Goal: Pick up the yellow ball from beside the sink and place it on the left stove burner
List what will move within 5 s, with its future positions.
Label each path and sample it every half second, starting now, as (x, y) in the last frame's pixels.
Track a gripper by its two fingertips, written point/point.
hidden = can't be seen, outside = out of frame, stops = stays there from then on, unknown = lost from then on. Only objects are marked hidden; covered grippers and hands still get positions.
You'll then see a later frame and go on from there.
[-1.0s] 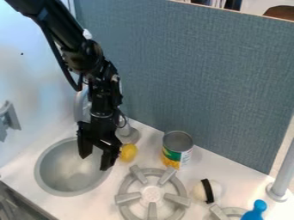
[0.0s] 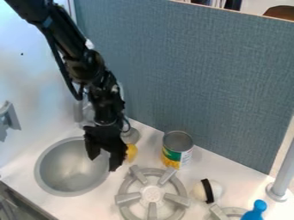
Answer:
yellow ball: (128, 153) (128, 153) (128, 153) (128, 153) (128, 153) (128, 153) (130, 154) (131, 155) (141, 169) (146, 182) (147, 187)
black robot gripper: (93, 159)/(113, 170) (101, 148)/(120, 159) (103, 142)/(122, 152) (108, 146)/(127, 156) (113, 150)/(132, 161) (118, 154)/(136, 164) (120, 155)/(136, 166) (123, 157)/(136, 168) (133, 170)/(146, 182) (138, 183)/(150, 196) (137, 188)/(151, 202)

